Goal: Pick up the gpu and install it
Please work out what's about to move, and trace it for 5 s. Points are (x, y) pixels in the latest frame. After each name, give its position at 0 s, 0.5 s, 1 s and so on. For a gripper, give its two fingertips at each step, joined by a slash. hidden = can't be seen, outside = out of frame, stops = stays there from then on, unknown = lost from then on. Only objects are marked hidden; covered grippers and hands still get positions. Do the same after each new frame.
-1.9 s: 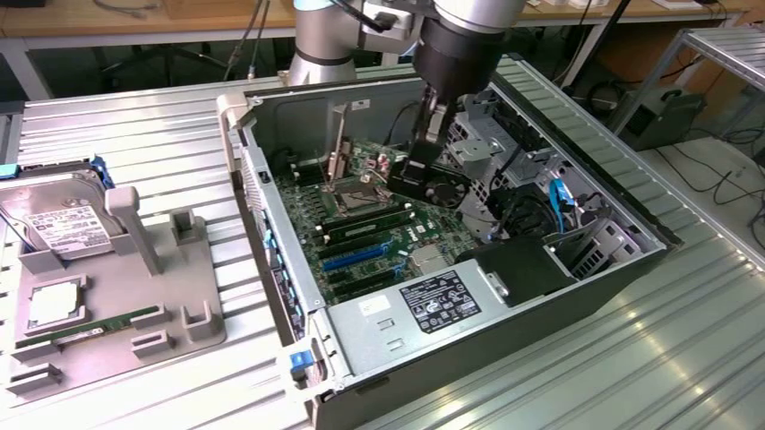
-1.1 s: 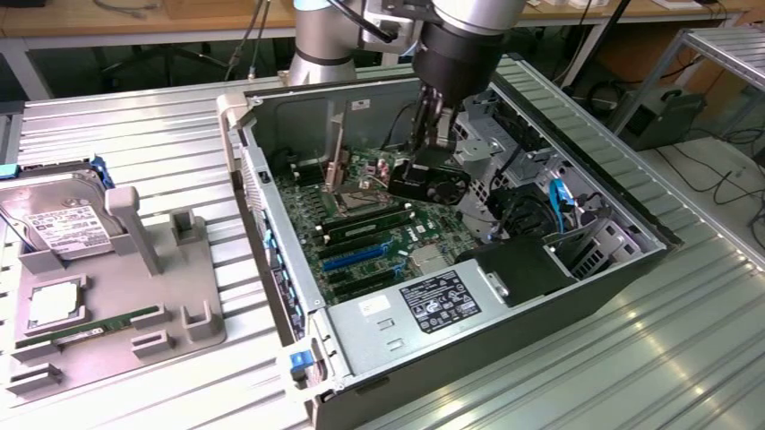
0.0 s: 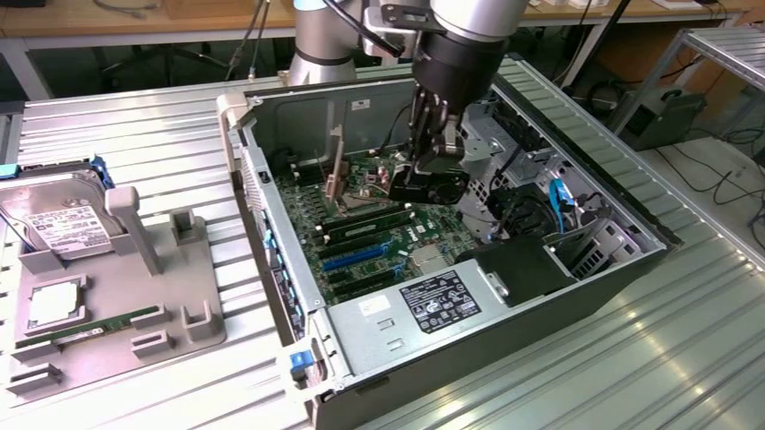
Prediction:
graphics card with black fan: (398, 183) (397, 184) (397, 186) (397, 188) (395, 192) (390, 197) (382, 203) (373, 210) (366, 216) (363, 221) (362, 224)
gripper: (475, 175)/(476, 184) (474, 177)/(476, 186) (473, 178)/(476, 188) (472, 180)/(476, 190) (472, 182)/(476, 192) (465, 187)/(470, 197) (460, 193)/(464, 202) (450, 198)/(454, 207) (438, 204)/(442, 214) (435, 210)/(440, 220) (433, 212)/(438, 222)

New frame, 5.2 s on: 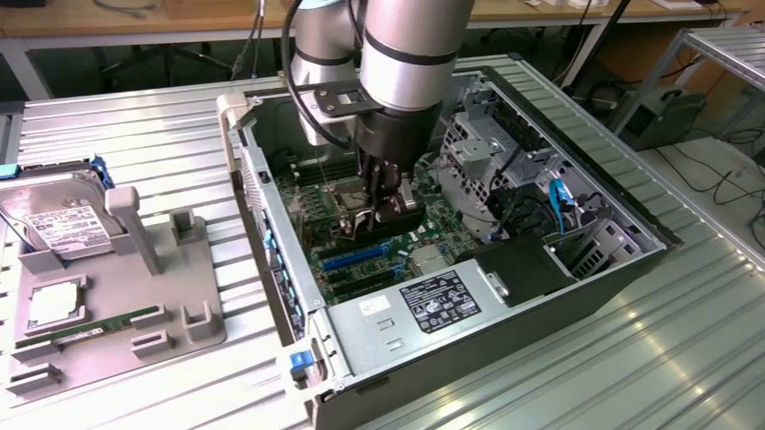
graphics card with black fan: (361, 226) (360, 229) (358, 233) (357, 235) (356, 237) (355, 238) stops
gripper: (432, 213)/(436, 223) (431, 217)/(435, 227) (428, 223)/(432, 233) (426, 225)/(430, 235) (424, 225)/(428, 235) (424, 227)/(428, 238) (424, 229)/(428, 239) (421, 229)/(424, 239) stops

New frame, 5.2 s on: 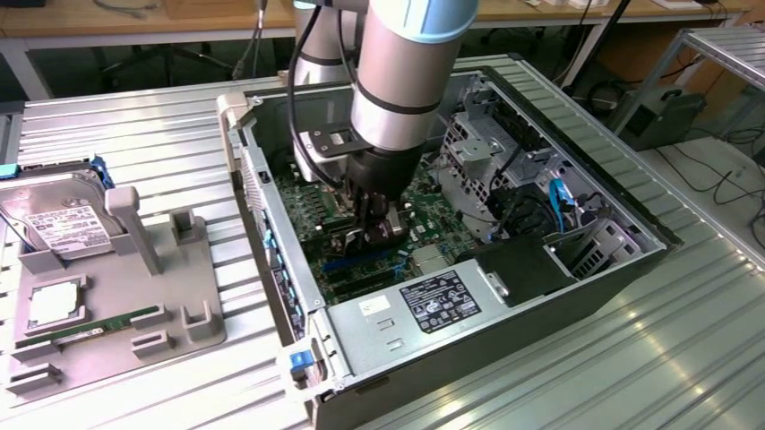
gripper: (417, 232)/(421, 242) (416, 234)/(420, 244) (415, 236)/(419, 246) (413, 237)/(417, 247) (414, 231)/(419, 245) (416, 219)/(422, 233) (416, 212)/(420, 221) stops

